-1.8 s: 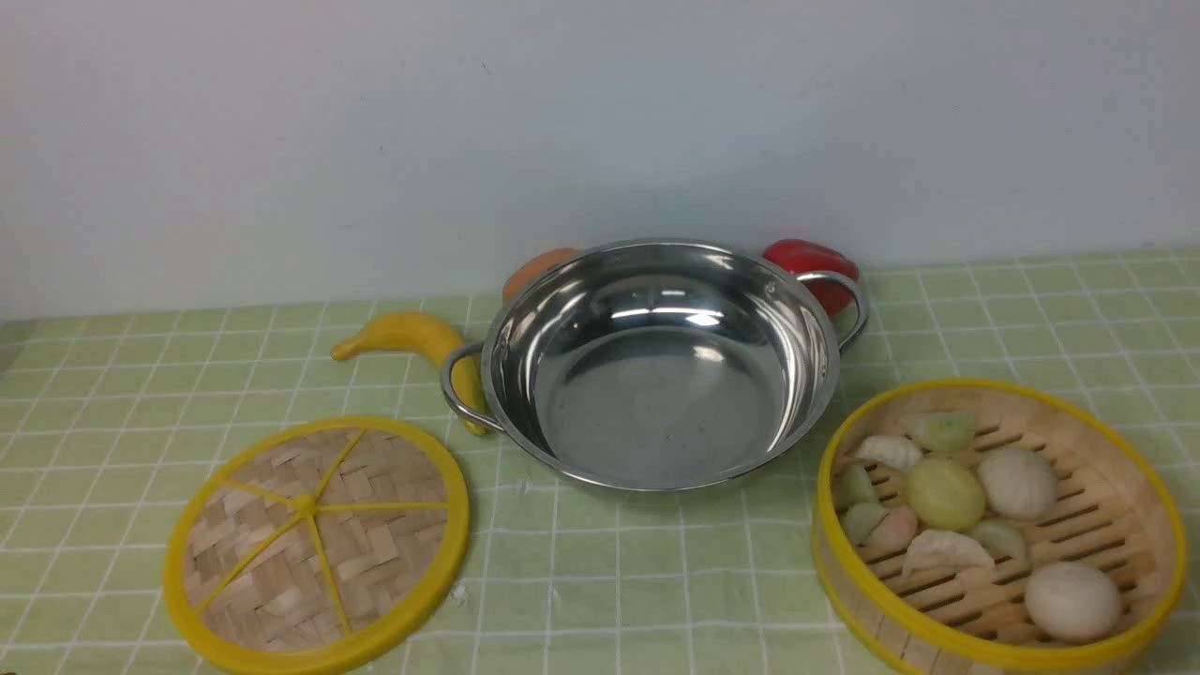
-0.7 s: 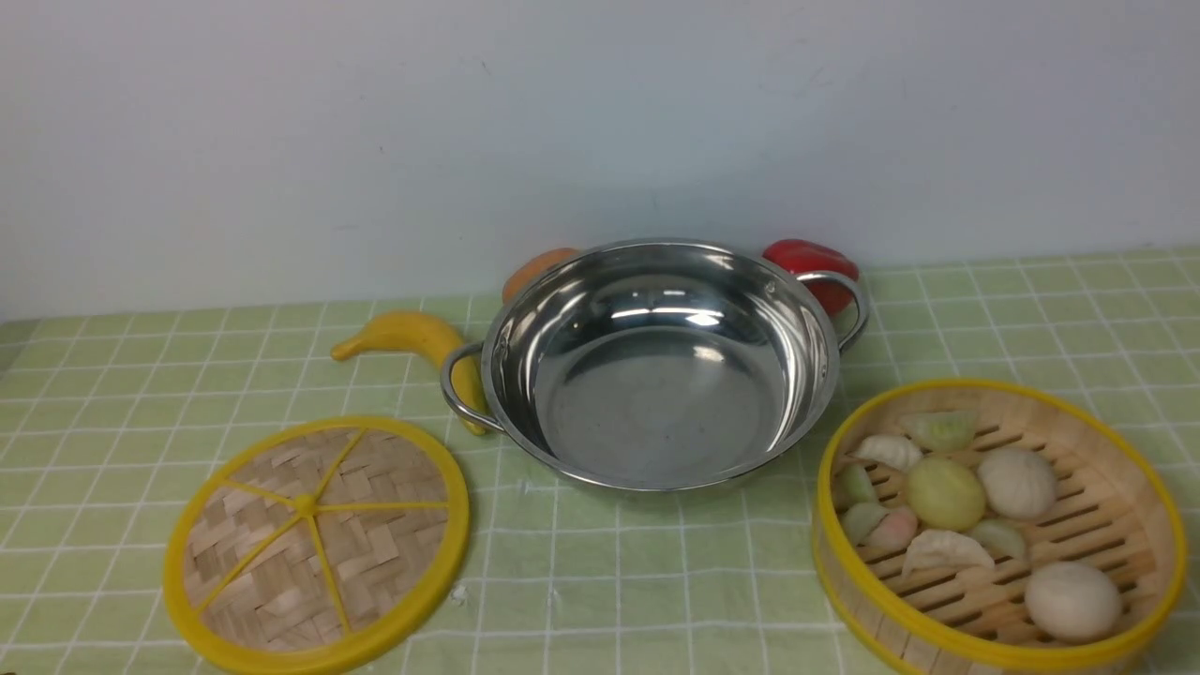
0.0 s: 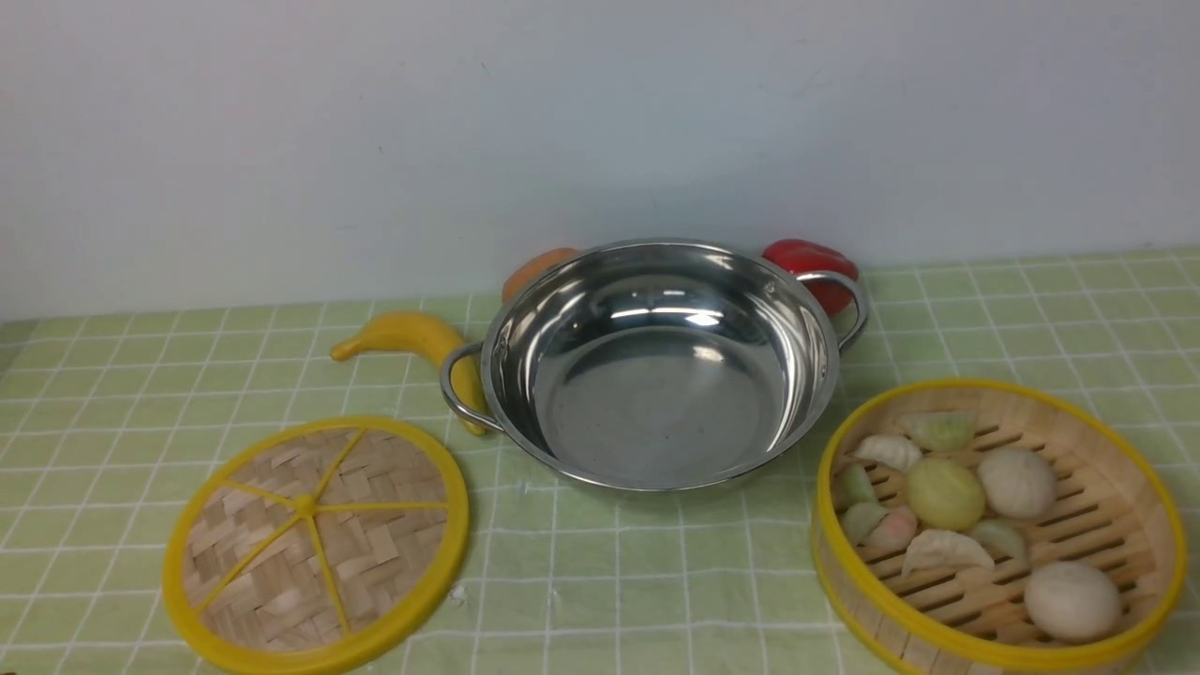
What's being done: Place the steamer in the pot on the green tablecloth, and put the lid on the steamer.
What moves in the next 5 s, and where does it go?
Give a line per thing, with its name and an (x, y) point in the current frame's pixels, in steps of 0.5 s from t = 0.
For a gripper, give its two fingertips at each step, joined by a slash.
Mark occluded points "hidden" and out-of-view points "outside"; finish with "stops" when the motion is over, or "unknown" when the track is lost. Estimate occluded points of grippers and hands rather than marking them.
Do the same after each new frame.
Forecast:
bamboo steamer with dumplings: (999, 531) (999, 531) (999, 531) (999, 531) (999, 531) (999, 531) (1014, 531) (1087, 536) (953, 365) (784, 252) (697, 308)
robot's left gripper: outside outside outside outside (130, 533)/(178, 531) (158, 562)/(203, 560) stops
robot's right gripper: outside outside outside outside (1184, 468)/outside (1150, 495)/(1195, 495) (1175, 524)/(1188, 524) outside outside (929, 217)/(940, 217) (769, 270)/(779, 269)

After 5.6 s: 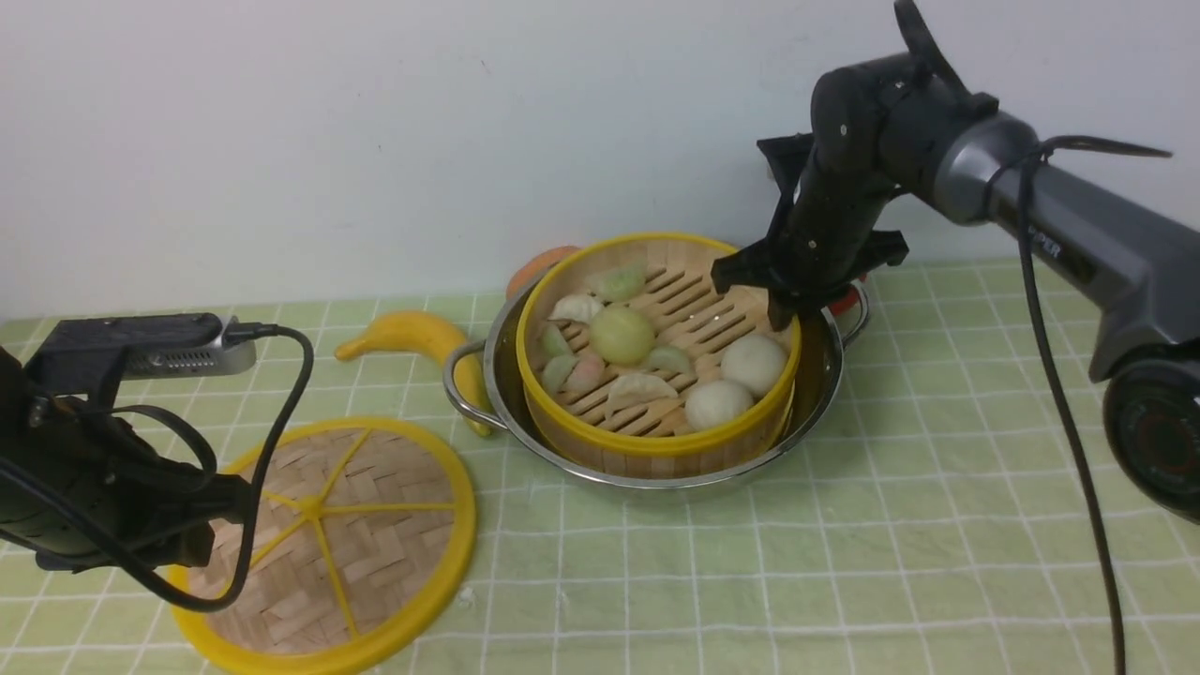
woven lid with yellow rim: (319, 546) (319, 546) (319, 546) (319, 546) (319, 546) (319, 546) (309, 286) (506, 285) (652, 318) (651, 317) (657, 334)
robot's left gripper: (160, 552)/(205, 550) (161, 546)/(206, 545) (175, 481)/(219, 478) (270, 482)/(307, 478) (300, 516)/(335, 512) (311, 510)/(329, 508) (181, 264)/(204, 265) (616, 228)/(634, 238) (657, 281)/(674, 291) (645, 281)/(662, 290) (655, 295)/(671, 304)
robot's right gripper: (774, 321)/(783, 320) (772, 333)/(782, 332) (736, 286)/(809, 281) (809, 53)/(888, 47) outside outside outside outside outside outside outside

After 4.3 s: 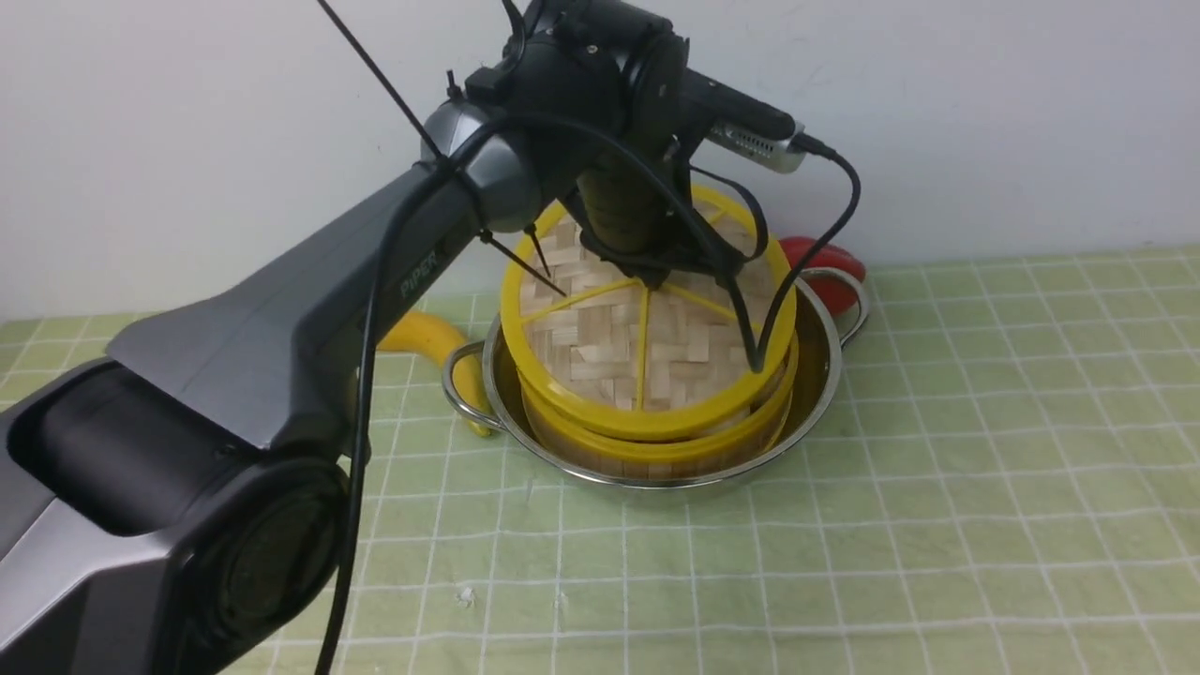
woven lid with yellow rim: (649, 311) (655, 328) (657, 340) stops
robot's left gripper: (642, 269)/(659, 278) (656, 301)/(672, 310) (655, 291)/(671, 300) (648, 295)/(664, 303) (627, 281)/(668, 302) (586, 116)/(654, 148) outside (287, 372)/(287, 372) (195, 528)/(195, 528) (187, 525)/(193, 528) outside

